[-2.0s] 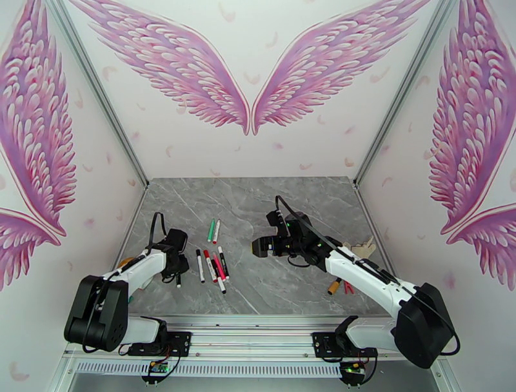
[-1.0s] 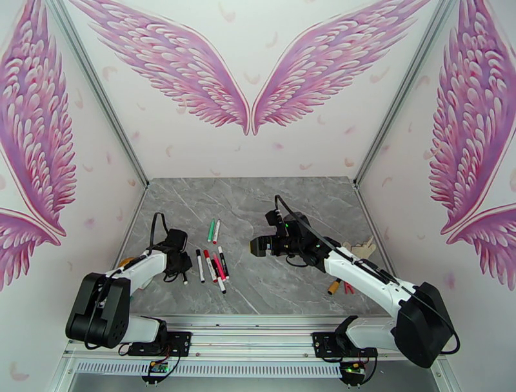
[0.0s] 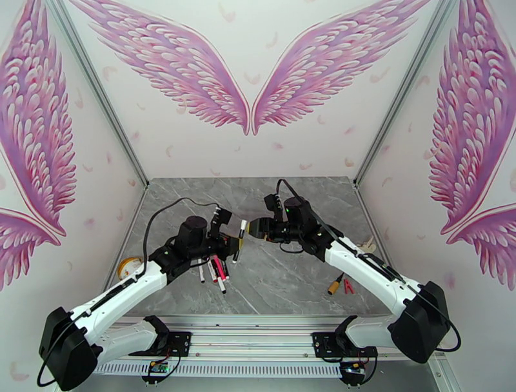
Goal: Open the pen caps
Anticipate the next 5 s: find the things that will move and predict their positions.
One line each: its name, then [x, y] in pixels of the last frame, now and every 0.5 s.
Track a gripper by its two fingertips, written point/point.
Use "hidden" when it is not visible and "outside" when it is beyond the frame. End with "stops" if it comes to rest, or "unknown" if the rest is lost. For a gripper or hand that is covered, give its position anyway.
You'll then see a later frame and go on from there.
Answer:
black marker with white ends: [239, 243] [250, 249] [251, 250] [252, 251] [253, 252] [253, 252] [253, 252] [253, 252] [253, 252] [255, 250] [252, 261]
left gripper: [240, 245]/[241, 241] [252, 249]/[252, 245] [253, 251]/[254, 246] [254, 252]/[255, 248] [255, 252]/[256, 248] [255, 253]/[256, 248] [256, 253]/[257, 248] [257, 252]/[258, 248] [258, 251]/[258, 247] [260, 248]/[260, 244] [255, 261]/[256, 256]
right gripper: [247, 225]/[248, 232] [249, 227]/[251, 234] [250, 227]/[252, 234] [252, 227]/[253, 233] [252, 227]/[254, 233] [253, 228]/[254, 232] [253, 228]/[254, 231] [254, 228]/[255, 231] [256, 228]/[257, 231] [258, 227]/[259, 230] [278, 214]/[279, 217]

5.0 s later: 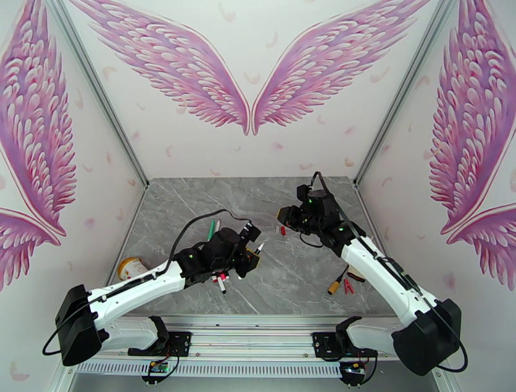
black marker with white ends: [252, 261] [238, 253] [229, 247] [230, 242] [232, 242] [235, 242] [237, 241] [237, 237] [235, 233] [228, 230] [224, 231]
left gripper: [255, 261]/[256, 256] [241, 254]/[243, 250] [232, 248]/[234, 244] [233, 243]/[234, 239] [235, 243]/[236, 239] [237, 243]/[239, 239] [238, 242]/[240, 238] [237, 237]/[240, 235] [234, 233]/[239, 232] [227, 229]/[232, 229] [222, 230]/[227, 230]
right gripper: [278, 214]/[279, 217] [286, 225]/[288, 227] [289, 223]/[293, 224] [289, 228]/[294, 229] [288, 230]/[294, 231] [286, 231]/[293, 231] [284, 229]/[292, 231] [284, 226]/[290, 230] [285, 224]/[288, 230] [287, 226]/[289, 233] [287, 227]/[289, 235]

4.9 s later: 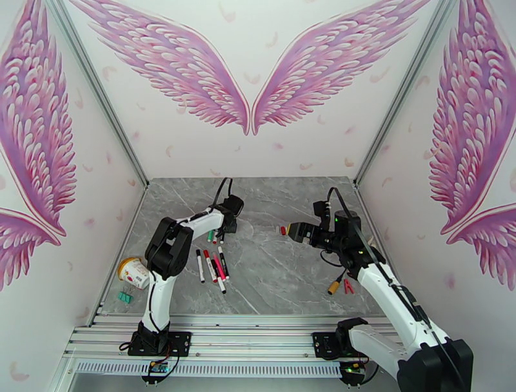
white marker with black ends: [201, 267] [201, 267] [201, 267] [201, 267] [201, 267] [201, 267] [199, 267] [199, 264] [208, 253] [239, 251] [249, 255]
black pen cap: [198, 252] [198, 252] [198, 252] [198, 252] hidden hidden hidden hidden [208, 236] [242, 234] [254, 238]
left gripper: [223, 230]/[227, 230] [221, 230]/[228, 230] [220, 229]/[229, 229] [211, 233]/[222, 233] [196, 259]/[206, 258] [194, 267]/[205, 265] [195, 267]/[203, 266] [196, 264]/[202, 263] [206, 255]/[211, 253] [237, 258]/[240, 255] [247, 261]/[250, 258]
right gripper: [287, 227]/[289, 235] [287, 227]/[289, 235] [287, 227]/[289, 235] [281, 230]/[283, 237] [272, 236]/[273, 243] [268, 239]/[269, 246] stops

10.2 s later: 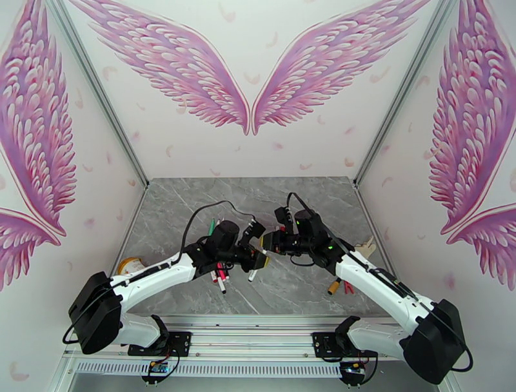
white marker with black ends: [260, 263] [260, 260] [257, 259] [250, 258] [243, 257] [240, 255] [239, 258] [239, 258] [238, 258] [237, 246] [233, 235]
left gripper: [265, 263]/[268, 258] [265, 260]/[268, 256] [262, 259]/[264, 254] [254, 258]/[256, 254] [245, 257]/[248, 253] [242, 255]/[244, 252] [241, 257]/[244, 254] [241, 258]/[243, 255] [239, 257]/[242, 254] [237, 245]/[241, 244] [232, 234]/[237, 233]
right gripper: [261, 240]/[262, 243] [264, 237]/[265, 240] [269, 234]/[270, 237] [279, 231]/[281, 233] [289, 227]/[291, 229] [291, 225]/[295, 227] [290, 229]/[295, 230] [289, 231]/[298, 232] [289, 230]/[299, 233] [282, 229]/[286, 235] [267, 238]/[270, 244]

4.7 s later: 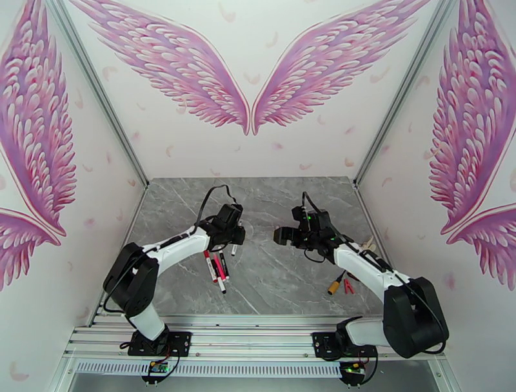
white marker with black ends: [236, 240] [232, 232] stops
white marker with red cap: [210, 266] [210, 266] [210, 266] [210, 266] [210, 266] [210, 266] [210, 266] [210, 267] [208, 267] [206, 265] [222, 260]
left gripper: [235, 238]/[240, 237] [230, 231]/[235, 231] [226, 229]/[231, 229] [224, 229]/[231, 229] [216, 241]/[226, 241] [206, 262]/[216, 260] [204, 265]/[215, 263] [204, 266]/[214, 265] [204, 267]/[212, 266] [203, 264]/[209, 263] [220, 262]/[224, 259]
right gripper: [273, 233]/[277, 240] [262, 241]/[265, 248] [258, 244]/[260, 250] [258, 244]/[261, 251] [259, 246]/[261, 252] [258, 247]/[260, 253] [257, 247]/[258, 253] [256, 247]/[258, 254] [256, 248]/[257, 254] [256, 247]/[258, 254] [256, 241]/[258, 248]

